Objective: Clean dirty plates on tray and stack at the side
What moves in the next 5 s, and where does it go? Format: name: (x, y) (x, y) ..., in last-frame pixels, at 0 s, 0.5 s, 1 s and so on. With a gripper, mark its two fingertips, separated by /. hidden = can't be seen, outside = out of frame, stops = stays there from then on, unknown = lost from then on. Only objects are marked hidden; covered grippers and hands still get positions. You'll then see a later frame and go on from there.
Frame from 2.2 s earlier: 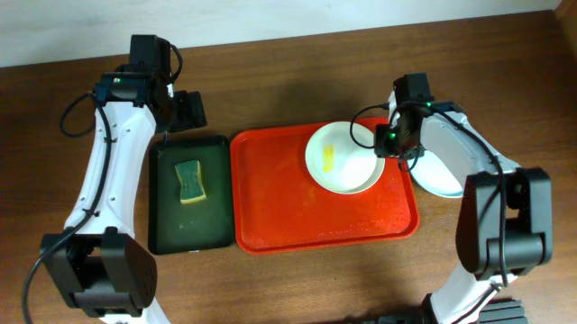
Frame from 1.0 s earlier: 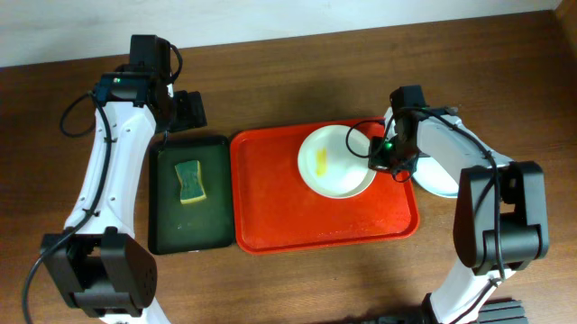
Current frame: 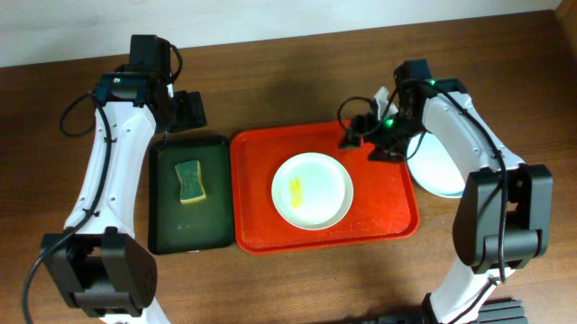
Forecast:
green and yellow sponge: (190, 182) (190, 182) (190, 182) (190, 182) (190, 182) (190, 182) (190, 182) (191, 182) (190, 180) (191, 173) (195, 165)
robot's left gripper: (150, 126)/(196, 117) (151, 126)/(196, 117) (151, 126)/(196, 117) (150, 126)/(196, 117) (150, 126)/(196, 117) (167, 169)/(204, 163) (180, 184)/(208, 179) (186, 183)/(199, 181) (193, 180)/(193, 180) (189, 167)/(189, 167) (200, 163)/(200, 163)
robot's right gripper: (340, 147)/(368, 158) (352, 162)/(362, 165) (350, 182)/(359, 183) (350, 186)/(350, 186) (351, 188)/(351, 188) (351, 189)/(351, 189) (351, 189)/(351, 189) (351, 189)/(351, 189) (351, 190)/(352, 190) (350, 198)/(351, 198) (350, 200)/(350, 200)

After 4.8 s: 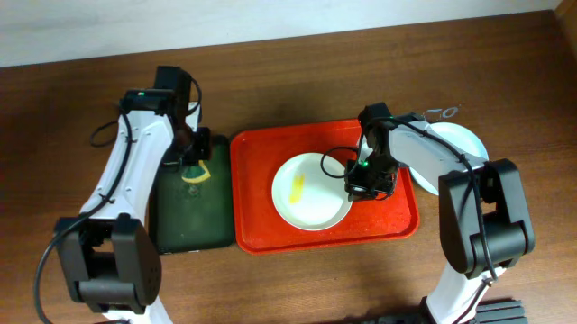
white plate: (312, 192) (307, 195) (307, 198) (308, 197) (306, 196) (304, 192) (302, 191) (299, 192) stops
green and yellow sponge: (194, 165) (197, 166) (197, 167) (197, 166) (197, 165) (196, 156) (196, 136) (241, 153) (268, 164) (273, 170) (277, 181)
robot's left gripper: (196, 160)/(196, 160) (199, 162)/(199, 162) (199, 163)/(199, 163) (199, 163)/(199, 163) (199, 161)/(199, 161) (202, 156)/(202, 156) (195, 126)/(195, 126) (255, 151)/(255, 151) (272, 162)/(272, 162) (274, 163)/(274, 163) (280, 180)/(280, 180)
robot's right gripper: (350, 200)/(350, 200) (346, 202)/(346, 202) (346, 204)/(346, 204) (344, 203)/(350, 204) (344, 198)/(344, 198) (342, 195)/(342, 195) (342, 195)/(342, 195) (337, 198)/(337, 198) (330, 196)/(342, 198) (333, 196)/(337, 197) (335, 196)/(335, 196)

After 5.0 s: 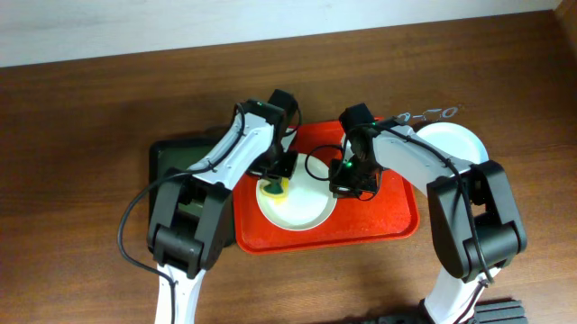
green and yellow sponge: (277, 181) (289, 188) (274, 179) (282, 196) (274, 172) (274, 181) (283, 190) (254, 187) (189, 175) (195, 191) (197, 192)
robot's left gripper: (280, 180)/(280, 180) (302, 190)/(302, 190) (279, 177)/(279, 177) (295, 204)/(295, 204) (280, 169)/(280, 169) (305, 195)/(305, 195) (280, 190)/(280, 190) (254, 161)/(254, 161) (188, 173)/(188, 173) (190, 192)/(198, 191) (98, 128)/(145, 109)

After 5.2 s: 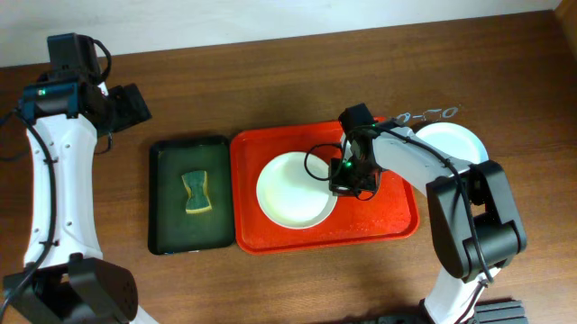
white plate: (297, 190) (297, 191) (277, 168) (228, 169) (184, 173) (185, 170) (187, 171) (276, 137) (393, 124) (459, 149) (445, 156)
robot's right gripper: (335, 193)/(335, 194) (335, 195)/(335, 195) (337, 169)/(338, 169) (258, 175)/(258, 175) (221, 168)/(221, 168) (215, 163)/(215, 163) (215, 163)/(215, 163) (256, 154)/(256, 154) (472, 120)/(472, 120) (487, 176)/(487, 176) (443, 171)/(473, 190)

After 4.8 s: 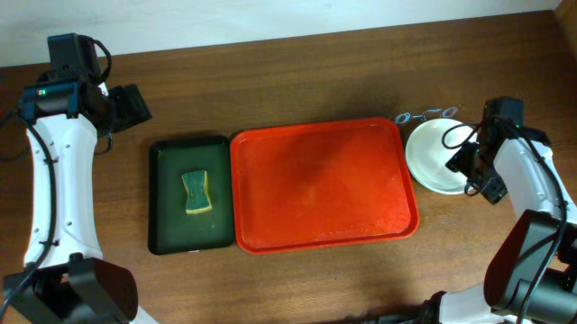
robot's left gripper: (92, 131)/(138, 111) (92, 131)/(138, 111) (92, 131)/(138, 111) (92, 131)/(138, 111) (92, 131)/(139, 111) (92, 131)/(138, 111) (92, 131)/(138, 111) (92, 131)/(138, 111) (88, 129)/(136, 108) outside/(48, 146) outside/(107, 320)
robot's right gripper: (460, 171)/(487, 193) (367, 177)/(406, 174) (359, 181)/(398, 174) (385, 155)/(434, 144) (454, 218)/(522, 202) (434, 180)/(500, 168) (386, 191)/(431, 181) stops

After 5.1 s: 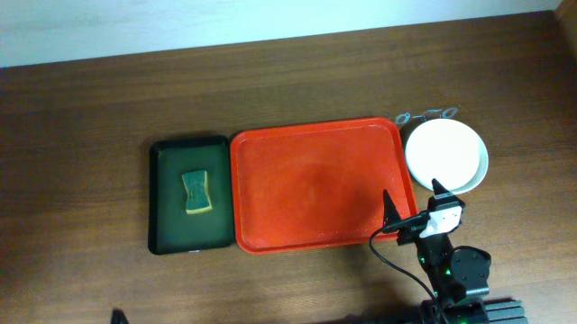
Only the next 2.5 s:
robot's left gripper: outside/(114, 307) (36, 238)/(107, 232) (133, 222)/(177, 212) stops

